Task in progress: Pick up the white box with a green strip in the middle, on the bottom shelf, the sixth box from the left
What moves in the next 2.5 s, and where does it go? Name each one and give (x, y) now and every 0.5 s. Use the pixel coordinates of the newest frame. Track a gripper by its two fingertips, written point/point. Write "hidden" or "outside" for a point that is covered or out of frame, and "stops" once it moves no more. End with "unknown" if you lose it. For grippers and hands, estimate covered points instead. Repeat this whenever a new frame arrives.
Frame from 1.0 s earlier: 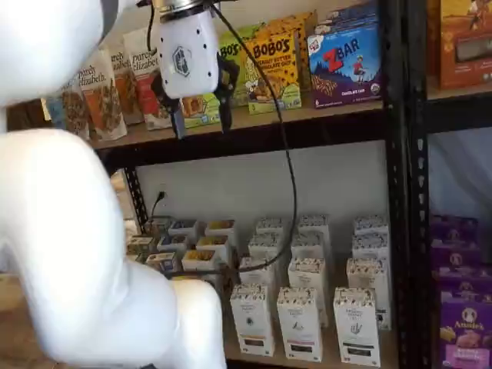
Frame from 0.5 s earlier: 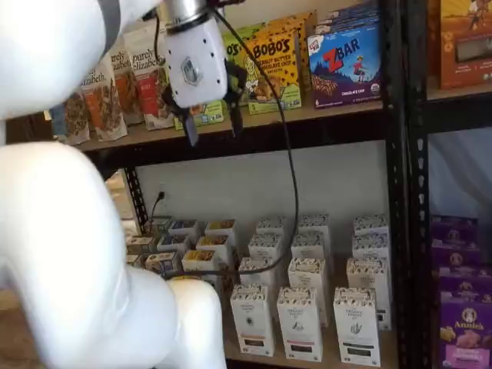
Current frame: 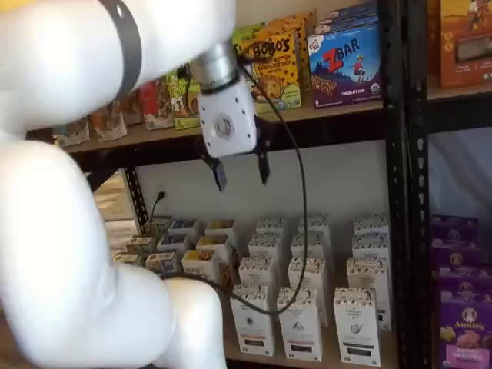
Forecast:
gripper: (224, 183)/(263, 176) (251, 228)/(288, 224) (270, 265)/(307, 262) (279, 289)/(314, 288) (290, 300)/(322, 298) (307, 298)/(338, 295)

